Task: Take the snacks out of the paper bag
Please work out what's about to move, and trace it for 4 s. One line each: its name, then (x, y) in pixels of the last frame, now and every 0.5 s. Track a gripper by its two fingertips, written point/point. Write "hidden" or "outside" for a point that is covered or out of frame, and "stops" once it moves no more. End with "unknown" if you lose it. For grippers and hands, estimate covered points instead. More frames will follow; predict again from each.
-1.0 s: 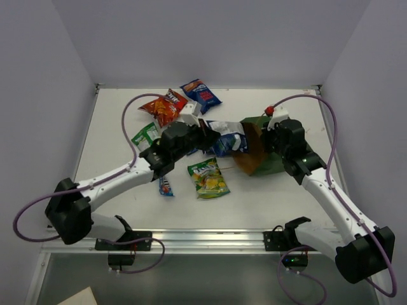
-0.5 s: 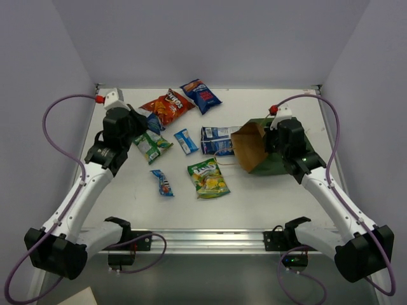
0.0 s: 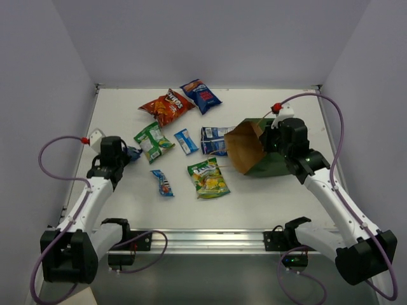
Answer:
green paper bag: (265, 147) (259, 113) (253, 94) (254, 91) (264, 93) stops
blue and white snack bag: (126, 156) (125, 165) stops
robot's left gripper: (122, 156)/(123, 156) (100, 168)/(118, 151) (99, 150)/(123, 140) (99, 141)/(123, 132) (103, 141)/(126, 132) (103, 134)/(127, 126) (81, 92)/(110, 84) (54, 77)/(89, 69) unknown
robot's right gripper: (260, 137)/(260, 137) (273, 103)/(273, 103) (263, 73)/(263, 73) (271, 77)/(272, 77) (279, 79)/(282, 80) (282, 78)/(302, 85) (317, 88)/(348, 94) (361, 104)/(406, 106) unknown

